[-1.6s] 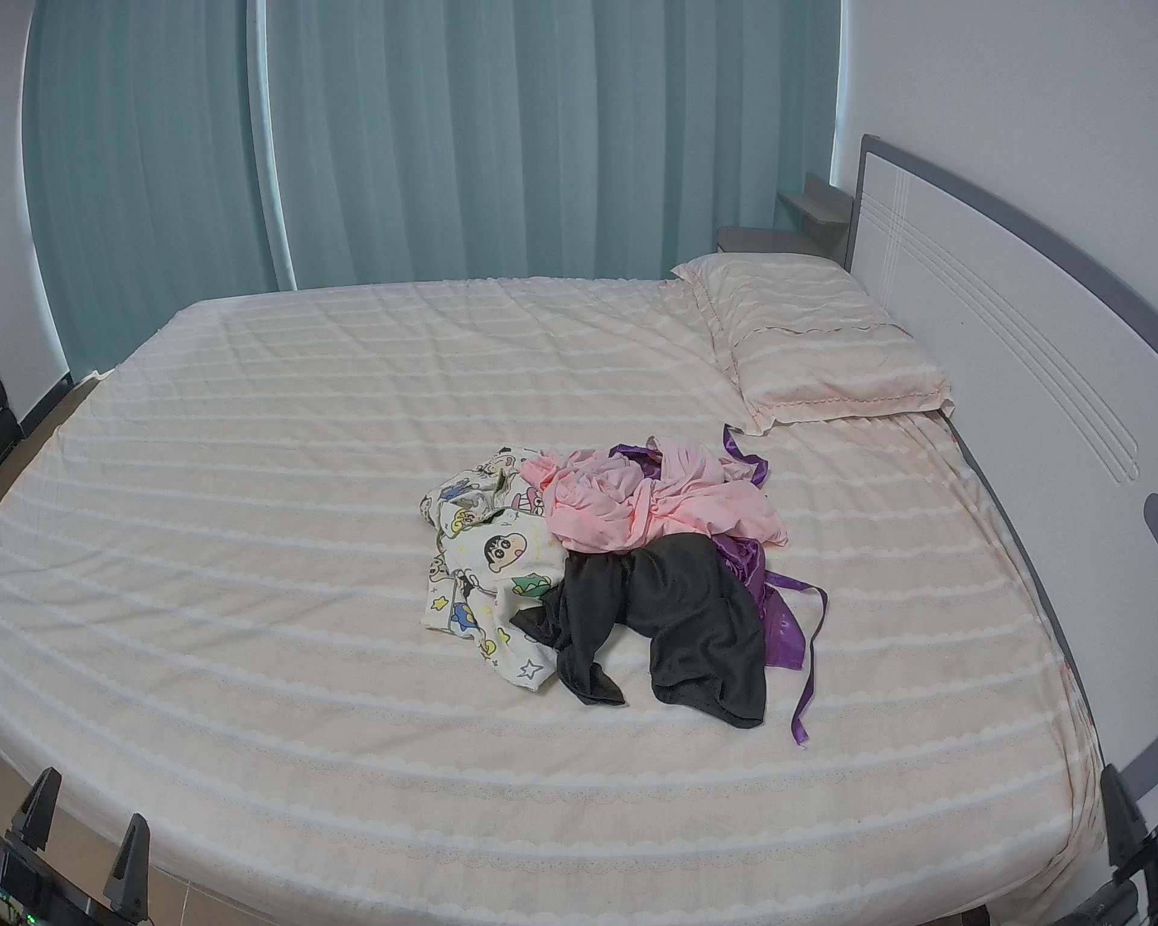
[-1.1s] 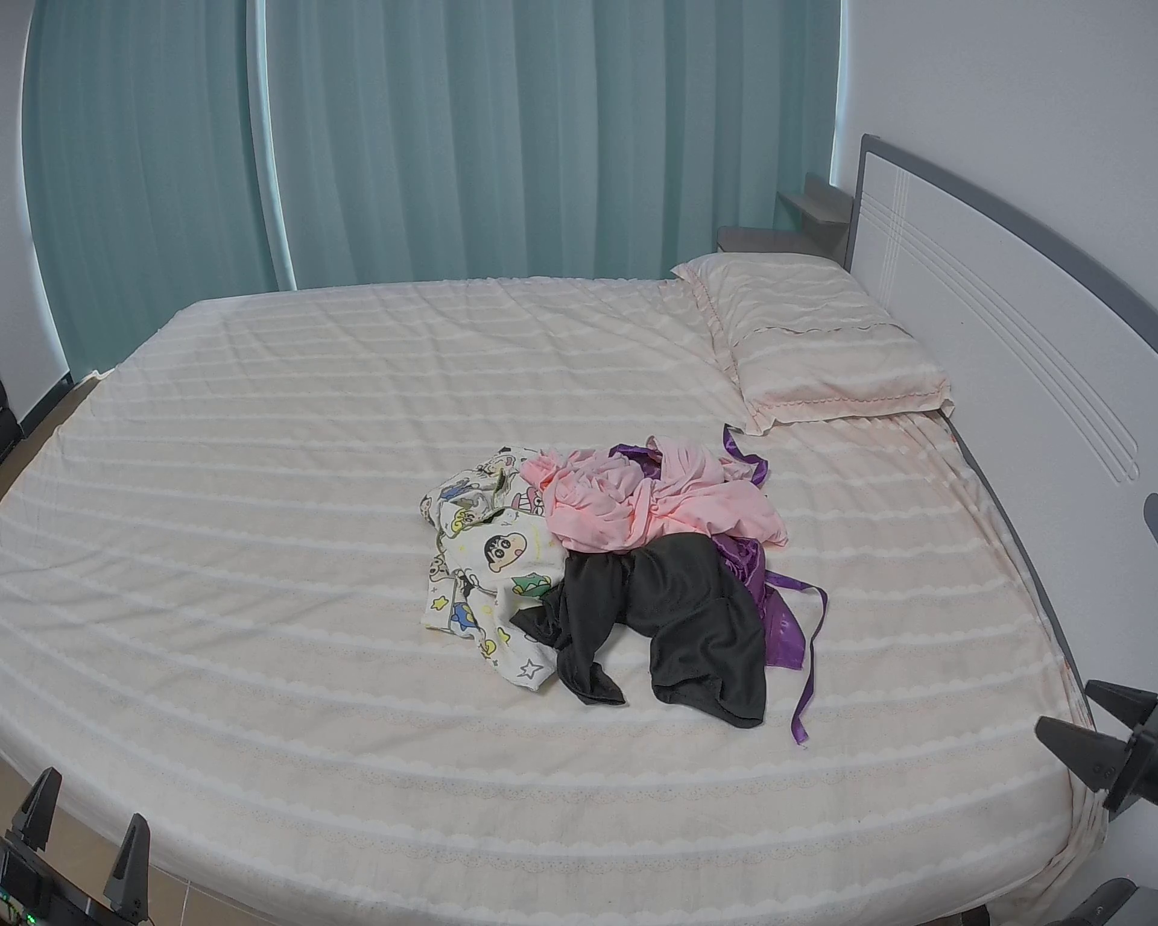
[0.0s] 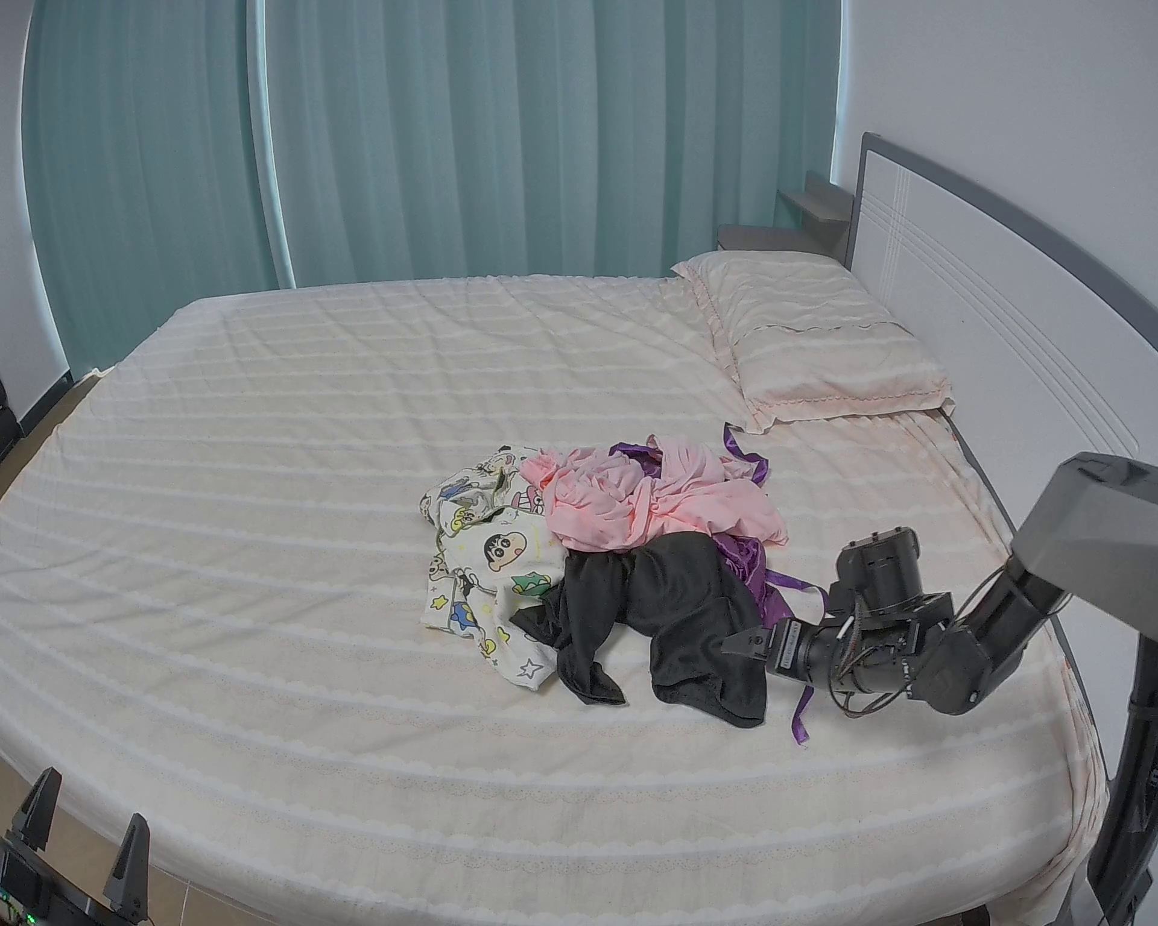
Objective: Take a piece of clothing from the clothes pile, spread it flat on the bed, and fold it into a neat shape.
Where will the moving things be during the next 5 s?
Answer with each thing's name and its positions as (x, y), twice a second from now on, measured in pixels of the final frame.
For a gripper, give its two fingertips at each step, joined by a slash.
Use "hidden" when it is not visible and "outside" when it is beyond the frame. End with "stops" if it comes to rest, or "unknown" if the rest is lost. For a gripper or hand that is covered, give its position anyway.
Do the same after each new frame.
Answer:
robot's left gripper: (56, 772)/(138, 816) (56, 772)/(138, 816) (56, 772)/(138, 816) (56, 771)/(136, 814) (85, 736)/(157, 792) (233, 716)/(309, 742) (418, 712)/(504, 689) (516, 694)/(595, 664) (547, 684)/(623, 655) (560, 698)/(638, 665) (564, 690)/(640, 658)
robot's right gripper: (729, 643)/(797, 667) (703, 655)/(771, 676) (711, 668)/(723, 671) (722, 678)/(726, 679) (726, 664)/(730, 666) (730, 663)/(734, 665) (733, 660)/(737, 662) (734, 669)/(737, 670) (734, 678)/(738, 680) stops

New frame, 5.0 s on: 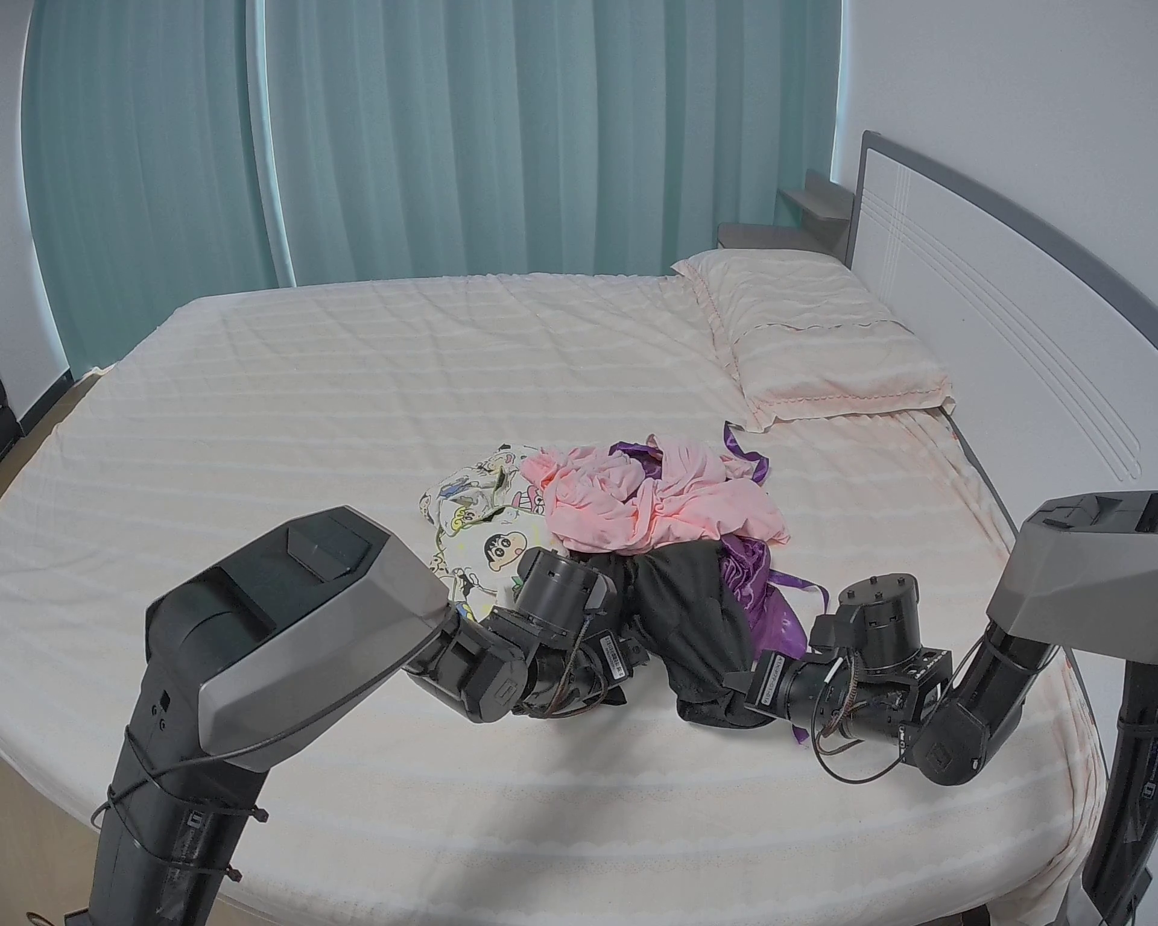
black T-shirt: (660, 620) (656, 617) (651, 614) (645, 614) (628, 627) (615, 635) (612, 628) (610, 620) (624, 626) (630, 633) (637, 640)
robot's left gripper: (564, 690)/(640, 658) (591, 694)/(597, 692) (575, 666)/(581, 663) (541, 515)/(546, 510) (460, 486)/(465, 480) (446, 580)/(451, 575) (437, 598)/(442, 593) (425, 591)/(430, 585) (409, 587)/(414, 581) (401, 573)/(405, 567) (382, 560)/(386, 553)
robot's right gripper: (729, 677)/(733, 678) (731, 677)/(735, 679) (734, 652)/(738, 654) (767, 469)/(769, 472) (798, 433)/(799, 437) (775, 495)/(777, 498) (776, 508)/(778, 511) (769, 505)/(771, 508) (753, 500)/(755, 502) (743, 488)/(745, 491) (728, 481)/(730, 483)

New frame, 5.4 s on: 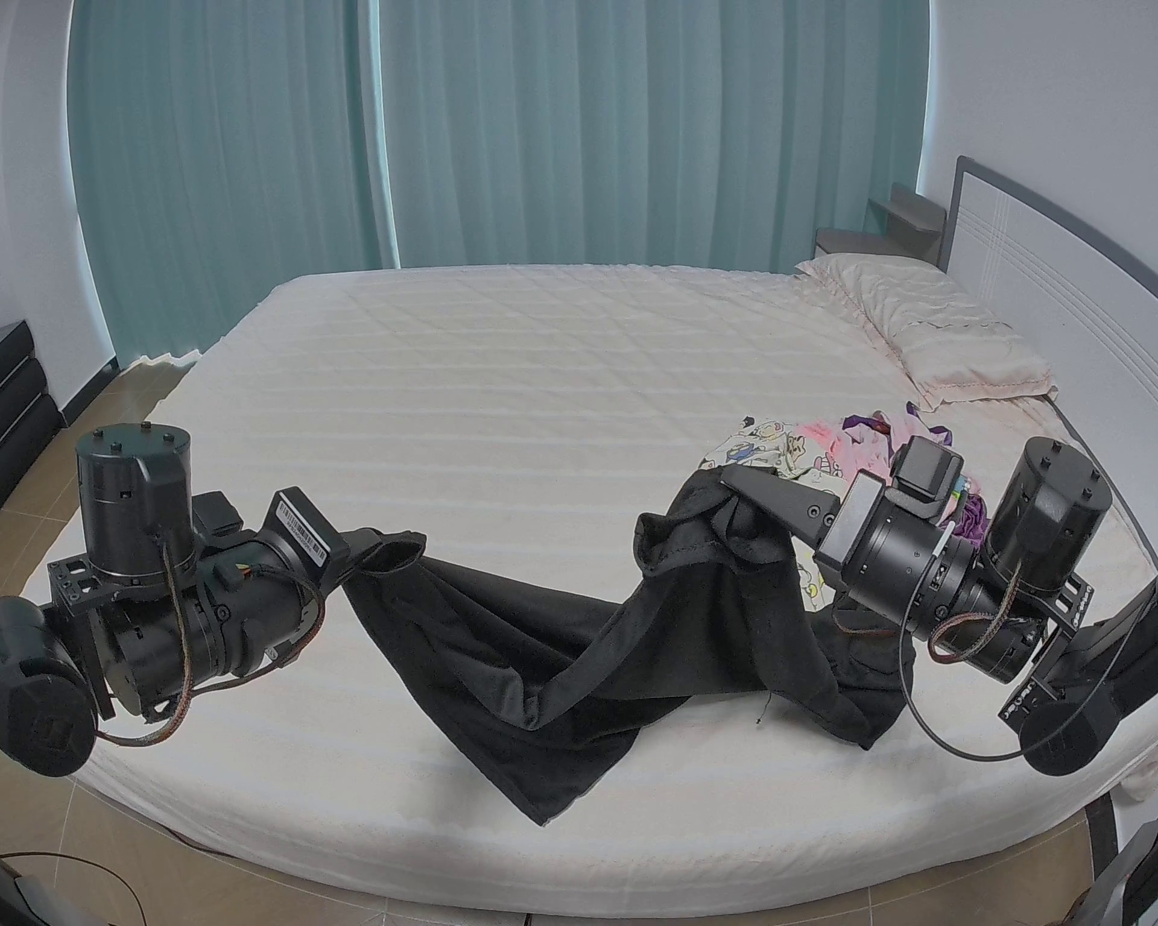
black T-shirt: (644, 642) (642, 653) (643, 673) (646, 634) (690, 548) (671, 554) (643, 559) (651, 593) (654, 635) (652, 687) (650, 718)
robot's left gripper: (371, 548)/(375, 541) (364, 549)/(368, 542) (363, 585)/(367, 579) (340, 583)/(343, 576) (244, 466)/(245, 456) (251, 431)/(253, 422) (344, 461)/(347, 453) (381, 445)/(384, 439) (409, 468)/(412, 462) (431, 527)/(434, 522) (414, 590)/(457, 520)
robot's right gripper: (731, 471)/(733, 474) (753, 463)/(755, 466) (798, 517)/(800, 519) (892, 488)/(892, 491) (1085, 172)/(1082, 179) (967, 108)/(967, 114) (864, 225)/(865, 230) (855, 241)/(856, 245) (831, 301)/(833, 305) (800, 396)/(802, 399) (771, 433)/(802, 480)

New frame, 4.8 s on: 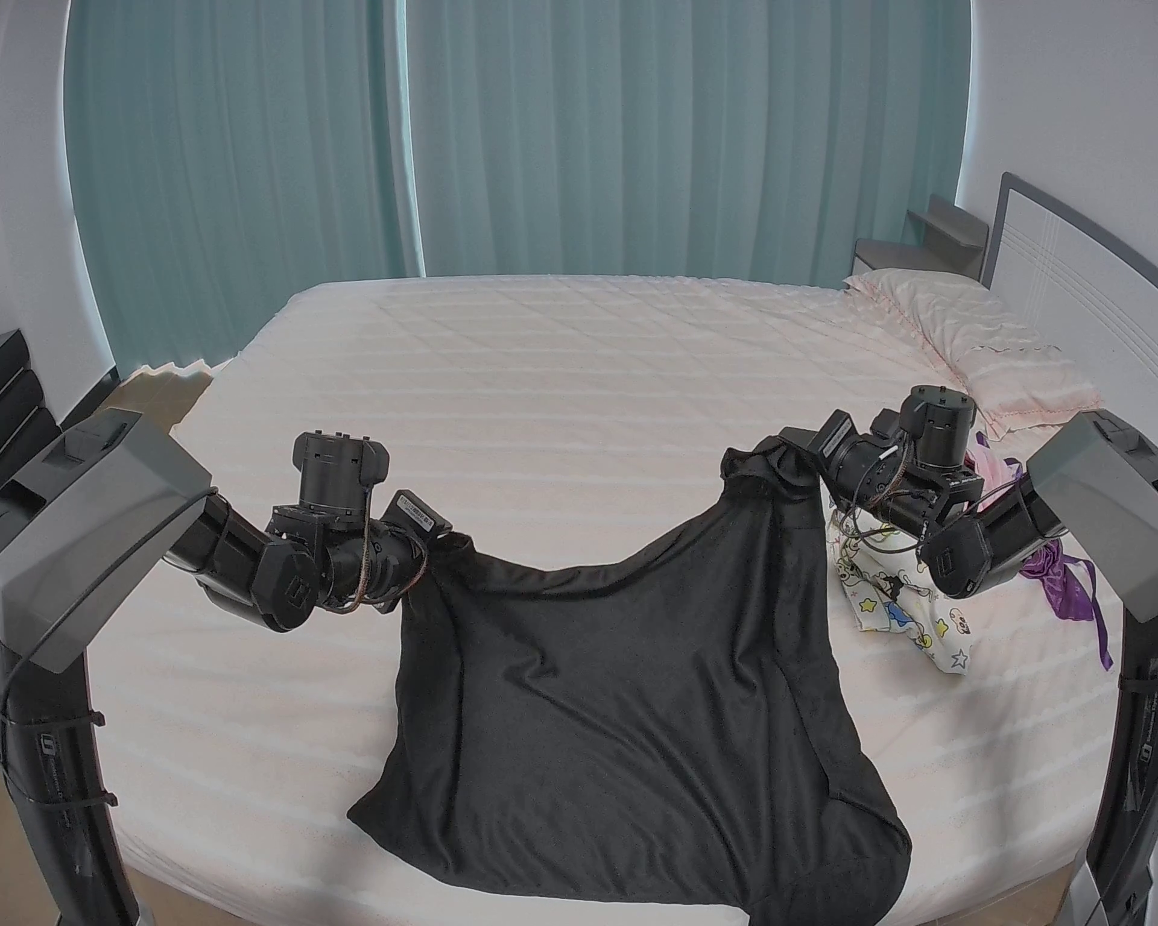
black T-shirt: (651, 714) (649, 722) (648, 729) (648, 729) (648, 725) (648, 709) (648, 688) (648, 685) (646, 685) (640, 693) (639, 694)
robot's left gripper: (428, 560)/(447, 529) (403, 589)/(446, 520) (397, 601)/(441, 532) (379, 650)/(434, 591) (346, 767)/(411, 718) (337, 800)/(400, 749) (347, 755)/(405, 698) (355, 756)/(418, 707) (372, 768)/(376, 765) (330, 800)/(334, 798) (296, 819)/(367, 783)
robot's right gripper: (785, 433)/(789, 441) (774, 452)/(816, 502) (785, 445)/(824, 499) (799, 505)/(844, 551) (824, 561)/(872, 603) (832, 578)/(881, 619) (831, 575)/(880, 618) (832, 569)/(880, 611) (831, 572)/(879, 614) (826, 586)/(875, 625) (820, 598)/(871, 632)

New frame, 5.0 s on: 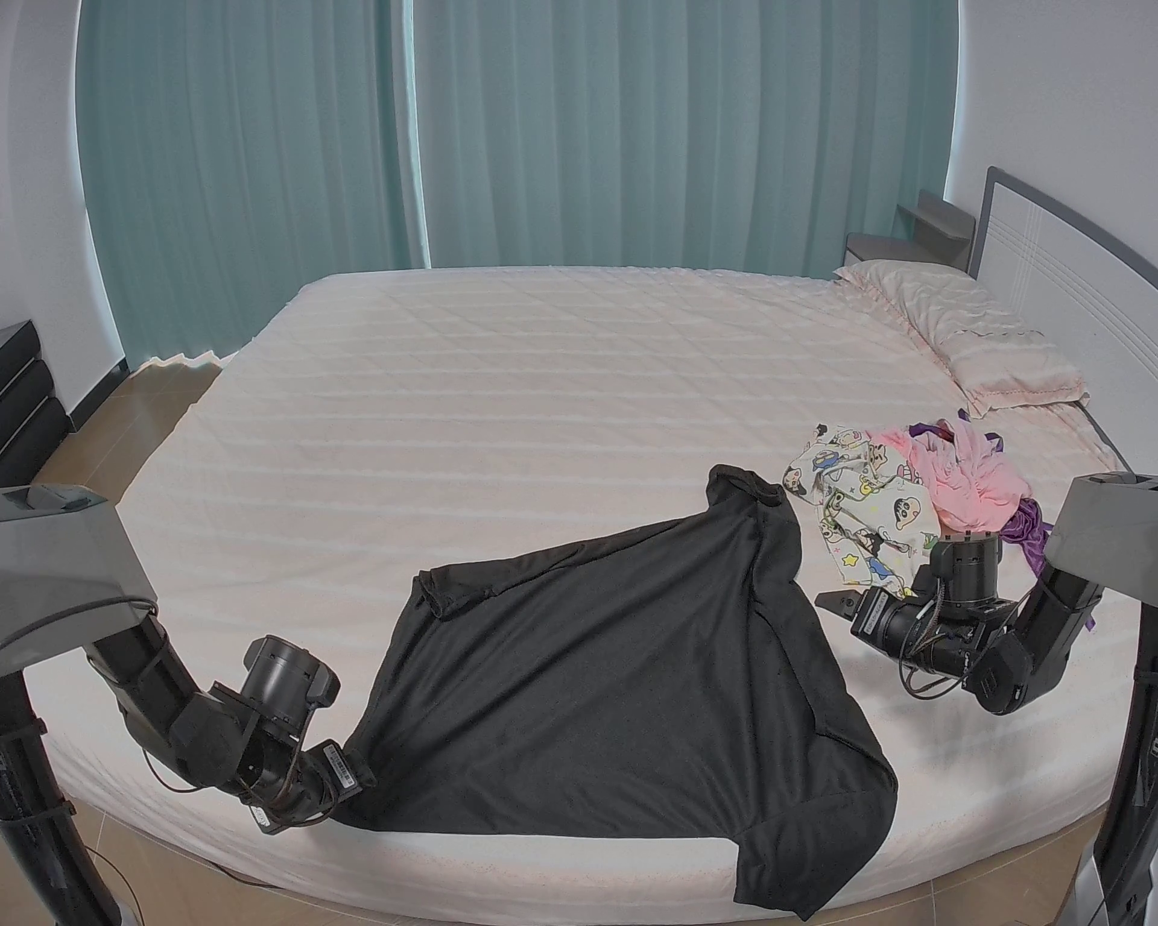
robot's left gripper: (296, 819)/(367, 783) (326, 792)/(388, 738) (325, 800)/(385, 744) (330, 805)/(390, 750) (330, 805)/(390, 750) (330, 806)/(390, 751) (330, 805)/(390, 750) (332, 808)/(393, 754) (332, 809)/(394, 754) (333, 808)/(394, 753) (343, 760)/(398, 693)
robot's right gripper: (820, 598)/(871, 632) (781, 627)/(847, 637) (765, 631)/(836, 624) (796, 608)/(864, 604) (846, 586)/(909, 592) (875, 575)/(932, 591) (867, 610)/(919, 631) (873, 682)/(916, 699) (918, 706)/(921, 707) (914, 698)/(954, 711) (889, 649)/(937, 672)

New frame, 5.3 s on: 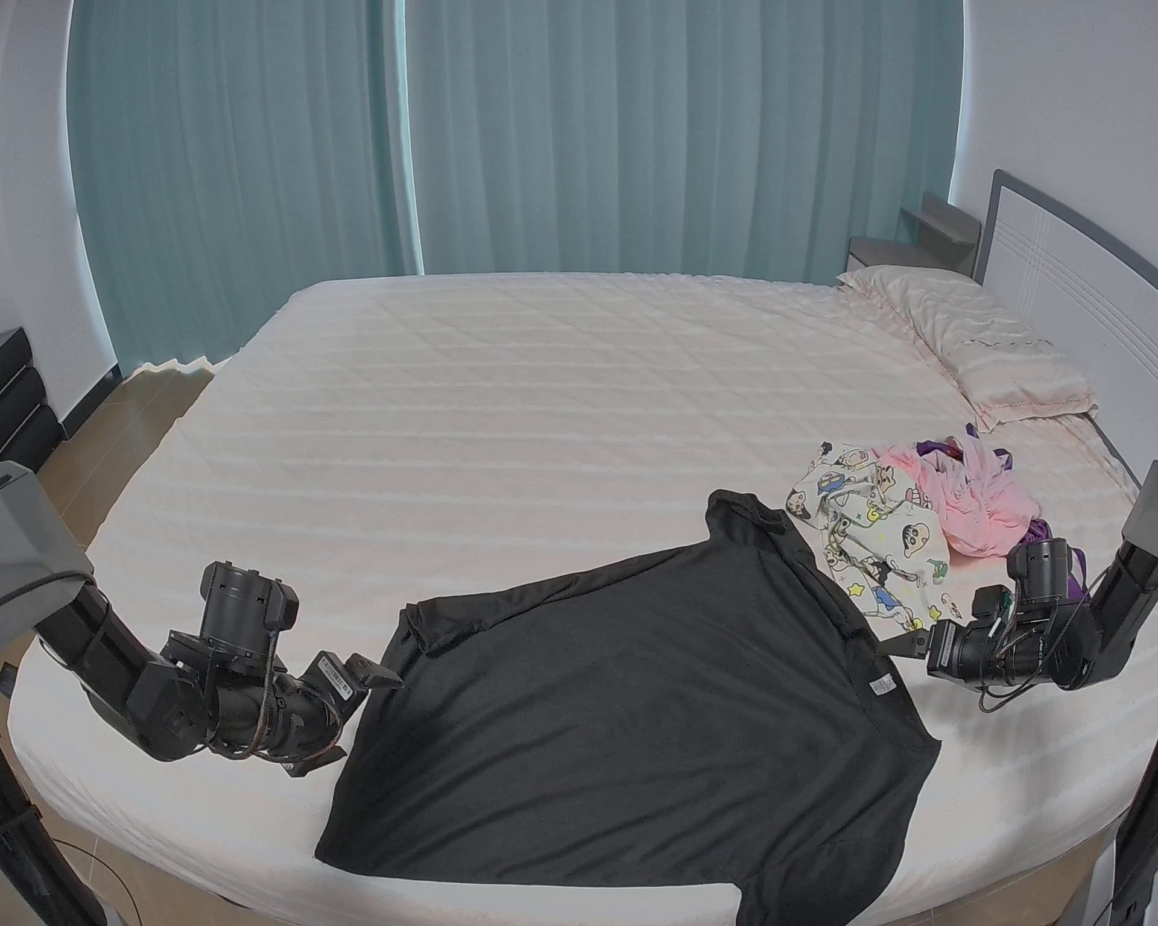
black T-shirt: (651, 727) (651, 741) (651, 755) (651, 758) (651, 758) (651, 758) (633, 743) stops
robot's left gripper: (344, 751)/(398, 684) (347, 713)/(396, 644) (356, 702)/(406, 634) (400, 662)/(452, 601) (402, 679)/(461, 626) (423, 658)/(447, 638) (388, 598)/(391, 595) (375, 577)/(378, 573) (347, 612)/(391, 555) (344, 653)/(384, 586) (349, 658)/(386, 587)
robot's right gripper: (883, 646)/(932, 668) (882, 646)/(931, 669) (882, 648)/(931, 670) (883, 647)/(932, 670) (884, 646)/(933, 668) (884, 647)/(933, 669) (882, 644)/(931, 666) (876, 624)/(924, 648) (816, 541)/(862, 582) (746, 512)/(792, 562) (722, 513)/(767, 563)

